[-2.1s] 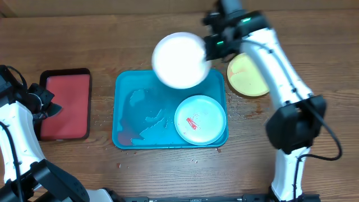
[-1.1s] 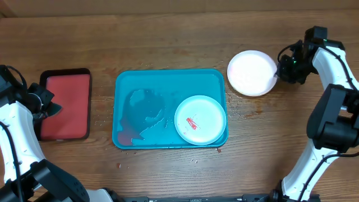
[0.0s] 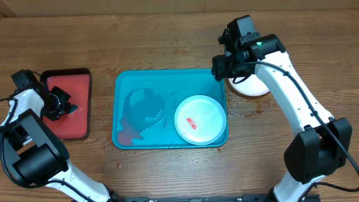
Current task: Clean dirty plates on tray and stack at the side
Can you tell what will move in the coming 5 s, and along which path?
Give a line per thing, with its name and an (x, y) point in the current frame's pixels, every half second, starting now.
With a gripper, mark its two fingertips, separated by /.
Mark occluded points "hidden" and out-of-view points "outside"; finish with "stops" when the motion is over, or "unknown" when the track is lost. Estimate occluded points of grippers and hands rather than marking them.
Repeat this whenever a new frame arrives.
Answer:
light blue plate: (200, 120) (200, 120) (200, 120) (200, 120) (187, 120) (174, 121) (164, 121) (162, 114) (162, 104) stops
green and pink sponge: (67, 108) (66, 107) (57, 104) (62, 102) (64, 100) (66, 99) (68, 97) (69, 96) (76, 93) (100, 94) (134, 98)
robot's left gripper: (67, 104)/(67, 104) (62, 101)/(62, 101) (52, 98)/(52, 97) (59, 97)/(59, 97) (59, 97)/(59, 96) (63, 94)/(63, 94) (65, 94)/(65, 94) (68, 93)/(68, 93) (71, 94)/(71, 94) (108, 84)/(108, 84) (155, 85)/(155, 85)
robot's right gripper: (213, 73)/(227, 71) (214, 74)/(228, 72) (215, 89)/(229, 86) (214, 106)/(224, 102) (210, 112)/(219, 108) (193, 111)/(196, 110) (188, 114)/(193, 113) (186, 109)/(186, 109) (190, 101)/(190, 101) (185, 99)/(185, 99) (186, 101)/(186, 101)

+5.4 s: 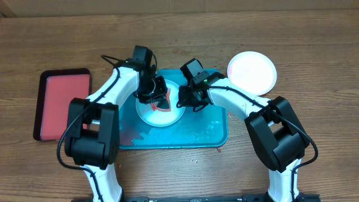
light blue plate: (160, 103) (160, 105) (160, 104) (161, 105) (159, 105) (159, 100) (163, 99) (163, 100) (165, 95) (166, 88) (163, 86)
green and pink sponge: (161, 102) (144, 107) (152, 100) (167, 103) (155, 109) (143, 100) (160, 98) (151, 96) (108, 86) (77, 97) (67, 106)
robot's left gripper: (164, 97)/(164, 97) (143, 103)/(143, 103) (156, 88)/(156, 88) (170, 101)/(170, 101) (153, 108)/(153, 108) (140, 96)/(141, 96) (173, 96)/(173, 96) (151, 95)/(152, 95) (108, 81)/(108, 81) (67, 96)/(67, 95) (60, 106)/(67, 99)
robot's right gripper: (186, 101)/(186, 101) (186, 102)/(186, 102) (186, 102)/(186, 102) (187, 103)/(187, 103) (186, 103)/(186, 103) (186, 102)/(186, 102) (189, 100)/(189, 100) (189, 100)/(189, 100) (191, 88)/(191, 88) (187, 78)/(187, 78) (184, 75)/(184, 75)

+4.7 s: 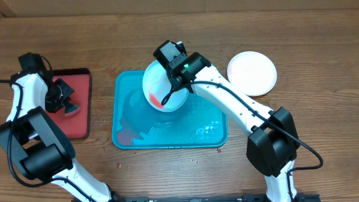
light blue plate: (165, 85) (162, 87) (162, 87) (162, 87) (177, 83) (217, 73) (249, 65) (251, 70) (252, 74) stops
robot's left gripper: (65, 101)/(65, 101) (55, 110)/(74, 91) (49, 91)/(67, 70) (49, 91)/(68, 70) (50, 91)/(68, 71) stops
robot's right gripper: (188, 76)/(188, 76) (181, 75)/(181, 75) (180, 65)/(180, 65) (175, 63)/(175, 63) (179, 66)/(179, 66) (266, 59)/(266, 59) (274, 73)/(274, 73) (268, 71)/(284, 78) (257, 70)/(284, 80) (243, 93)/(272, 100) (246, 90)/(275, 97)

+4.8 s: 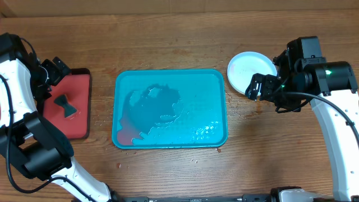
robot's left gripper: (51, 93)/(69, 72) (51, 93)/(69, 72) (51, 93)/(69, 72) (51, 93)/(69, 72) (51, 93)/(69, 72) (51, 93)/(69, 72) (51, 93)/(69, 72) (57, 87)/(77, 68) (70, 106)/(100, 93) (80, 119)/(109, 109) (94, 118)/(124, 116)
robot's right gripper: (244, 93)/(273, 100) (252, 80)/(282, 84) (254, 108)/(282, 106) (257, 112)/(285, 109) (263, 111)/(291, 112) stops

